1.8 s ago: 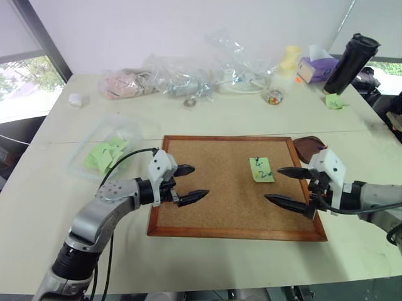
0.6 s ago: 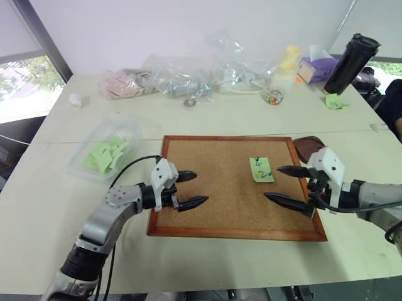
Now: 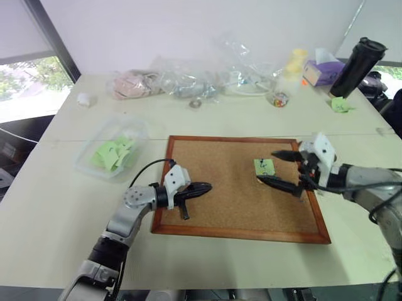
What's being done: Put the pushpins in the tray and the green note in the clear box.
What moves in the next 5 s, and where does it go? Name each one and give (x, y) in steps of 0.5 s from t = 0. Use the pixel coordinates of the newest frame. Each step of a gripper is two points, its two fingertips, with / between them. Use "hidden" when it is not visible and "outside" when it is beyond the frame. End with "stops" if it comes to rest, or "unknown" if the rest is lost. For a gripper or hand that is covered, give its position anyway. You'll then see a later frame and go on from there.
blue pushpin: (261, 161) (261, 161) (261, 161) (261, 161) (267, 145) hidden hidden hidden hidden (326, 149) (326, 149)
right gripper: (256, 176)/(271, 154) (250, 165)/(267, 150) (258, 163)/(263, 158) (259, 162)/(261, 159) (264, 147)/(266, 144) (316, 140)/(318, 137) (310, 140)/(318, 136) (305, 139)/(318, 134) (289, 150)/(306, 142) (268, 173)/(276, 166) (269, 174)/(273, 171)

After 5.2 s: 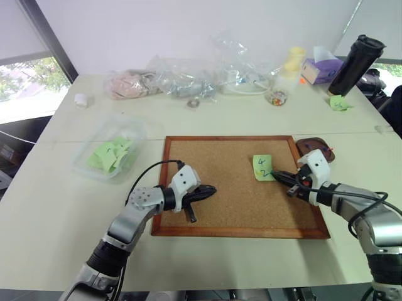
green pushpin: (272, 173) (272, 173) hidden hidden hidden (310, 152) (311, 156) (311, 156) hidden (311, 156) (311, 156)
right gripper: (270, 174)/(273, 171) (266, 175)/(275, 169) (268, 168)/(276, 163) (276, 158)/(280, 154) (307, 144)/(310, 142) (312, 147)/(315, 145) (301, 149)/(321, 142) (305, 136)/(326, 132) (253, 174)/(268, 160) (255, 173)/(260, 169) (256, 173)/(258, 171)

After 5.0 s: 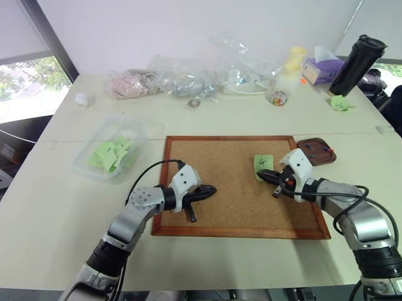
green paper note: (265, 167) (262, 161) (254, 165) (250, 166) (247, 167) (246, 171) (238, 169) (227, 165) (215, 161) (212, 159) (211, 157)
left gripper: (217, 190)/(215, 187) (211, 188)/(210, 186) (216, 174)/(207, 162) (242, 166)/(231, 156) (251, 169)/(238, 157) (246, 167)/(242, 164) (237, 163)/(236, 162) (225, 158)/(223, 157) (212, 153)/(210, 152) (210, 151)/(208, 150) (209, 149)/(207, 147)
right gripper: (256, 173)/(258, 171) (255, 168)/(257, 166) (247, 174)/(249, 171) (243, 176)/(244, 173) (241, 179)/(242, 176) (240, 181)/(241, 178) (257, 175)/(258, 171) (284, 163)/(286, 160) (312, 150)/(314, 148) (310, 148)/(323, 145) (273, 139)/(291, 126)

